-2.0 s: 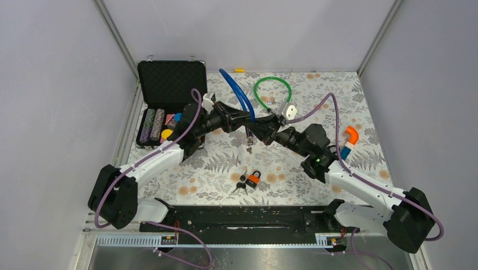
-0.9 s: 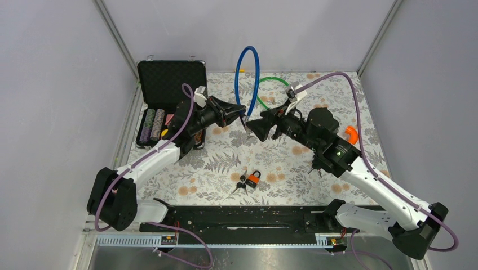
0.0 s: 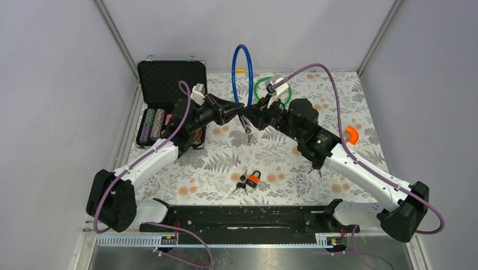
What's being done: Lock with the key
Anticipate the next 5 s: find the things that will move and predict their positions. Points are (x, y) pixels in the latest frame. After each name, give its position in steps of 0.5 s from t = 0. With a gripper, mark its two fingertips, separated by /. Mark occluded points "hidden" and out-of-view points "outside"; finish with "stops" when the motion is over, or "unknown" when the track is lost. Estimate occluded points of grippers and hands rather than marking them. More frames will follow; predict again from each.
blue cable lock: (242, 85) (246, 84) (244, 81) (242, 78) (241, 77) (239, 76) (243, 75) (245, 80) (227, 76) (229, 94) (240, 121)
small silver key: (249, 137) (251, 137) (250, 135) (249, 132) hidden (246, 131) (249, 124) (250, 125) (244, 129) stops
robot's left gripper: (244, 106)/(244, 105) (245, 105)/(245, 103) (246, 102)/(245, 101) (245, 98)/(245, 97) (243, 96)/(243, 95) (242, 95)/(242, 94) (239, 93)/(239, 92) (236, 100)/(237, 99) (223, 97)/(223, 96) (207, 99)/(208, 98) (223, 132)/(224, 131)
robot's right gripper: (243, 110)/(244, 109) (244, 112)/(247, 109) (244, 114)/(252, 108) (245, 123)/(256, 114) (243, 126)/(248, 123) (243, 127)/(245, 126) (247, 123)/(247, 123) (249, 125)/(249, 125) (245, 130)/(245, 130) (246, 136)/(246, 136) (246, 129)/(246, 129)

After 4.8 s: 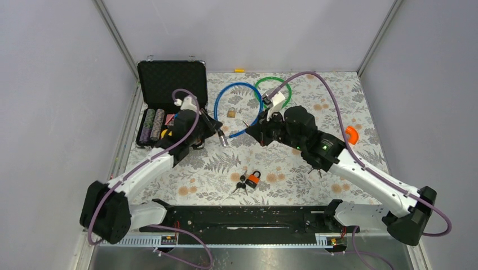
blue cable lock: (238, 112) (243, 140) stops
small silver key: (246, 125) (240, 136) (240, 144) (240, 151) (240, 151) (240, 151) (240, 151) (240, 151) hidden hidden hidden
black padlock: hidden hidden hidden (320, 155) (320, 154) (320, 153) (320, 151) (311, 149) (293, 147) (282, 140) (282, 134)
black-headed key bunch: (315, 168) (315, 168) (315, 168) (315, 168) (315, 167) (315, 165) (315, 163) (307, 162) (289, 160) (278, 153) hidden
robot's left gripper: (220, 124)/(221, 123) (224, 148)/(225, 147) (222, 147)/(228, 145) (216, 135)/(226, 132) (208, 135)/(226, 129) (208, 135)/(226, 130) (208, 136)/(226, 130) (209, 136)/(227, 130) (232, 140)/(248, 137) (256, 147)/(271, 146) (269, 140)/(284, 140)
robot's right gripper: (247, 129)/(247, 129) (242, 140)/(242, 140) (237, 149)/(241, 148) (273, 131)/(289, 135) (317, 143)/(332, 157) (322, 147)/(330, 156) (321, 144)/(330, 153) (310, 143)/(318, 153) (284, 143)/(293, 151) (279, 136)/(286, 146) (277, 133)/(283, 144)

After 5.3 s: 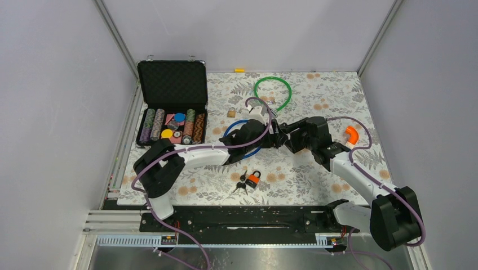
black padlock: (282, 131) (277, 129) (268, 126) (266, 119) (265, 114) (265, 113) (266, 113) (259, 122) (251, 133) (243, 121) (243, 115)
black-headed key bunch: hidden hidden hidden hidden (243, 128) (243, 127) (242, 126) (253, 123) (265, 119) (252, 103) (248, 94)
robot's left gripper: (272, 137)/(286, 136) (276, 133)/(282, 133) (262, 129)/(267, 129) (258, 122)/(262, 123) (260, 118)/(261, 120) (260, 119)/(261, 120) (261, 114)/(262, 117) (264, 105)/(266, 107) (269, 127)/(272, 129) (254, 109)/(257, 109) (254, 102)/(257, 100)
robot's right gripper: (279, 128)/(283, 140) (277, 126)/(279, 138) (286, 117)/(290, 133) (282, 117)/(287, 123) (281, 115)/(281, 114) (282, 119)/(282, 119) (278, 116)/(278, 116) (266, 121)/(266, 121) (267, 125)/(267, 125) (261, 125)/(267, 123) (243, 123)/(249, 122)

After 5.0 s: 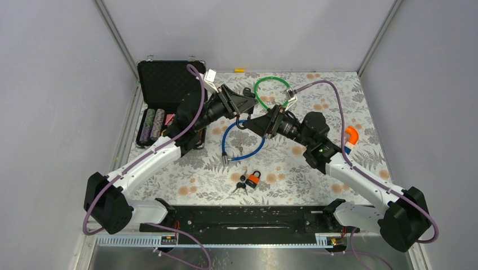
black padlock: (243, 114) (241, 114) (240, 127) (244, 136) (249, 135) (248, 141) (249, 141) (250, 138) (252, 114) (251, 115) (249, 119)
black-headed key bunch: (248, 93) (241, 92) (237, 98) (230, 122) (232, 122) (232, 129) hidden hidden hidden hidden (229, 130)
robot's left gripper: (254, 101)/(257, 100) (249, 100)/(251, 99) (239, 101)/(246, 101) (225, 104)/(238, 106) (216, 105)/(234, 112) (242, 116)/(240, 143) (249, 136)/(245, 149) (249, 134)/(248, 140) (247, 111)/(250, 114) stops
robot's right gripper: (243, 122)/(248, 121) (241, 119)/(241, 119) (244, 132)/(244, 132) (256, 141)/(256, 141) (260, 139)/(260, 139) (258, 143)/(258, 143) (257, 146)/(257, 146) (254, 142)/(259, 135) (265, 126)/(278, 108) (258, 126)/(265, 108) (258, 122)/(258, 122)

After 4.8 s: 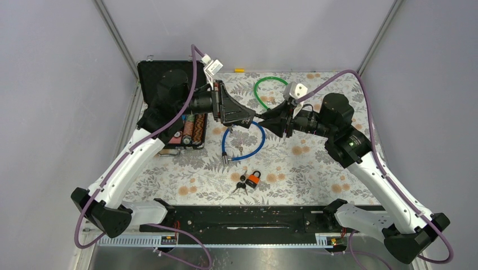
black padlock: (250, 119) (247, 121) (244, 122) (245, 128) (243, 127) (243, 125) (244, 122) (246, 120) (248, 118) (249, 114) (248, 109)
black-headed key bunch: (230, 131) (227, 130) hidden (226, 143) (224, 142) hidden hidden hidden (226, 133) (229, 130) (229, 127)
robot's left gripper: (250, 111)/(252, 114) (248, 111)/(250, 114) (244, 107)/(247, 119) (244, 119)/(243, 134) (245, 119)/(242, 134) (247, 123)/(246, 128) (248, 120)/(248, 124) (248, 118)/(248, 121) (249, 118)/(249, 121) (255, 115)/(256, 118) (256, 111)/(257, 113)
robot's right gripper: (259, 122)/(261, 115) (256, 127)/(257, 122) (254, 124)/(255, 123) (256, 130)/(256, 128) (252, 129)/(252, 127) (250, 125)/(250, 124) (251, 121)/(252, 115) (256, 118)/(257, 115) (257, 119)/(257, 119) (257, 115)/(257, 115) (254, 109)/(254, 109)

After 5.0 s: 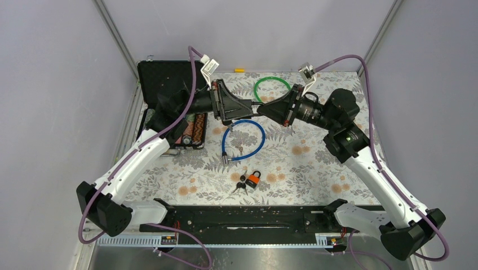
black padlock: (248, 109) (247, 108) (254, 116) (261, 129) (259, 130) (264, 126) (276, 116) (301, 125) (303, 133) (304, 142) (305, 144)
black-headed key bunch: (229, 127) (227, 126) (223, 130) (236, 138) (235, 139) (232, 141) (237, 137) (268, 141) (279, 146) (291, 151) (294, 153)
robot's left gripper: (256, 111)/(257, 113) (254, 110)/(255, 112) (244, 115)/(254, 121) (246, 125)/(253, 136) (250, 138)/(249, 142) (248, 137)/(248, 138) (247, 127)/(247, 127) (282, 141)/(282, 140) (288, 142)/(294, 141) (271, 140)/(288, 137) (229, 118)/(249, 113)
robot's right gripper: (254, 109)/(254, 109) (250, 108)/(250, 108) (262, 116)/(262, 116) (270, 127)/(270, 127) (269, 129)/(269, 129) (271, 127)/(271, 127) (285, 114)/(285, 114) (310, 136)/(310, 137) (311, 142)/(312, 142) (306, 142)/(313, 152) (323, 129)/(335, 145)

